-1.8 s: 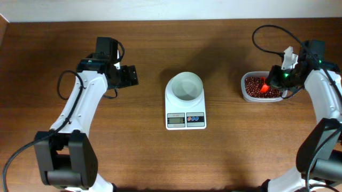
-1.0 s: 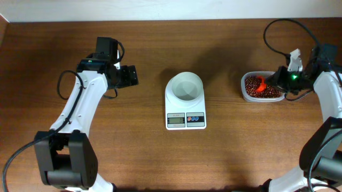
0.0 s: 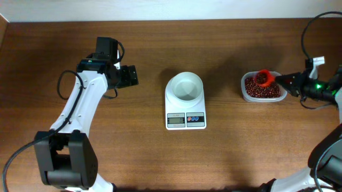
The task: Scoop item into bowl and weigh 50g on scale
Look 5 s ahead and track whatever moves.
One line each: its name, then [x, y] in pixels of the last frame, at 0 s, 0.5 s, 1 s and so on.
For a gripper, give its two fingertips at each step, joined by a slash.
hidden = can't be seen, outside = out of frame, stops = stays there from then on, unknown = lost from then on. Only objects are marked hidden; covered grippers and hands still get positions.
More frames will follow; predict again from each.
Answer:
red scoop: [271, 79] [222, 80] [200, 79] hidden [274, 85] [268, 84] [275, 83] [278, 84] [282, 82] [232, 80] [203, 77]
robot's right gripper: [277, 78]/[277, 79] [215, 76]/[216, 76] [200, 77]/[200, 77] [192, 76]/[192, 76] [277, 76]/[277, 76] [264, 81]/[264, 81] [281, 82]/[281, 82] [283, 85]/[283, 85] [287, 82]/[287, 82] [257, 77]/[257, 77] [205, 76]/[205, 76]

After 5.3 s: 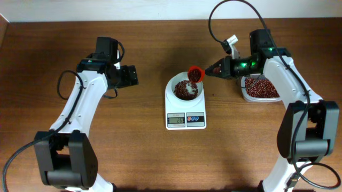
red scoop: [205, 73] [203, 72] [202, 73] [202, 75] [202, 74] [201, 73] [199, 72] [198, 70] [198, 71] [198, 71] [212, 68]
robot's left gripper: [110, 84]/[134, 79] [110, 84]/[134, 79] [110, 84]/[134, 79] [110, 84]/[134, 79] [110, 84]/[134, 79] [110, 84]/[134, 79] [110, 84]/[134, 79] [114, 77]/[138, 72] [156, 123]/[183, 131] [161, 119]/[188, 127] [161, 119]/[188, 127]
robot's right gripper: [208, 72]/[208, 72] [204, 68]/[204, 68] [202, 71]/[202, 71] [202, 73]/[202, 73] [200, 72]/[200, 72] [199, 71]/[199, 71] [198, 70]/[198, 70] stops

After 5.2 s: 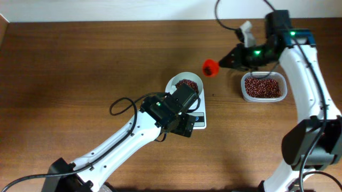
red scoop: [219, 66] [275, 75] [267, 73] [205, 77] [191, 79] [194, 81] [199, 73] [199, 69] [195, 70] [189, 71] [186, 70]
robot's right gripper: [219, 63]/[219, 63] [277, 74]/[277, 74] [265, 68]/[265, 68] [193, 75]/[193, 75] [194, 77]/[194, 77] [189, 88]/[189, 88] [201, 69]/[201, 69] [198, 70]/[198, 70] [195, 71]/[195, 71] [193, 73]/[193, 73] [190, 73]/[191, 72]

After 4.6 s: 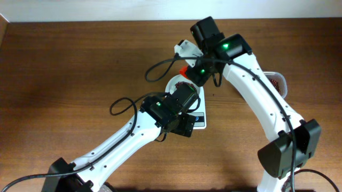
red scoop: [188, 71] [186, 70] [194, 65] [191, 77] [189, 82] [189, 80] [189, 78] [189, 76] [235, 49] [259, 66] [262, 86]
robot's right gripper: [192, 74]/[192, 74] [190, 73]/[190, 72] [195, 66]/[195, 65] [192, 78]/[192, 78] [191, 86]/[192, 86] [188, 91]/[188, 90] [193, 78]/[193, 78] [190, 78]/[190, 78] [235, 51]/[235, 51] [259, 64]/[259, 64] [259, 85]/[265, 85]

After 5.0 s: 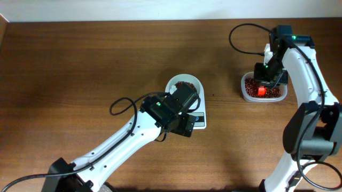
red scoop: [262, 86] [268, 86] [274, 86] stops
robot's right gripper: [259, 85]/[265, 85] [274, 81]/[300, 88] [276, 56]/[301, 62] [263, 64]/[285, 71] [261, 62]/[283, 69] [261, 62]/[283, 69] [261, 62]/[283, 69] [264, 56]/[287, 63] [284, 37]/[317, 41] [239, 99]/[263, 97] [237, 119]/[262, 117]

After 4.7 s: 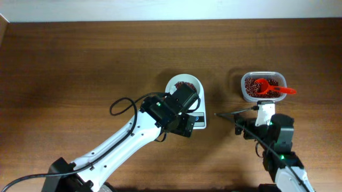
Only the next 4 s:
robot's left gripper: [161, 119]/[188, 127] [161, 119]/[188, 127] [161, 119]/[188, 127] [161, 119]/[188, 127] [131, 110]/[162, 115] [60, 126]/[88, 120] [82, 121]/[105, 111] [92, 117]/[121, 117] [92, 117]/[121, 117]
robot's right gripper: [237, 114]/[261, 112] [239, 121]/[263, 119] [246, 117]/[274, 114] stops

